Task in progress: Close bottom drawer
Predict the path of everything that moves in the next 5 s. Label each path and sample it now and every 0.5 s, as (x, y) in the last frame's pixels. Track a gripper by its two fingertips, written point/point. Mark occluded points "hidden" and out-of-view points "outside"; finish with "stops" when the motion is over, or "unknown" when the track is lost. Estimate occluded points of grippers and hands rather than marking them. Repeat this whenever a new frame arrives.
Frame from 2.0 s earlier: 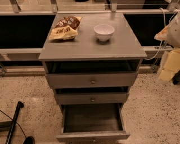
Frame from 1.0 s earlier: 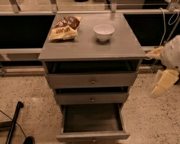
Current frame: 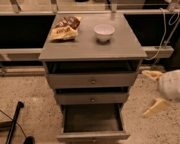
robot gripper with yellow fingers: (142, 72)/(142, 116) (137, 89)/(134, 130) (134, 93)/(130, 133) (127, 98)/(124, 136) (114, 112)/(112, 143) (110, 118)/(108, 143) (107, 121)/(105, 143) (101, 127)/(100, 143) (98, 137)/(97, 143) (96, 143)/(97, 143) (96, 143)/(97, 143)

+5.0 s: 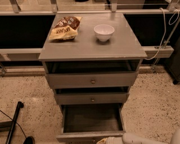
grey wooden drawer with knob: (93, 123) (93, 123) (93, 122) (93, 121) (93, 118) (92, 116) (92, 113) (92, 112) (92, 111) (92, 110) (92, 109)
robot gripper with yellow fingers: (96, 143)/(97, 143) (97, 143)/(97, 143) (98, 140)/(98, 142) (98, 137)/(98, 139) (97, 132)/(97, 133) (96, 126)/(96, 128) (95, 121)/(95, 122) (94, 121)/(94, 123) (94, 120)/(94, 121) (96, 118)/(96, 119) (98, 116)/(97, 117)

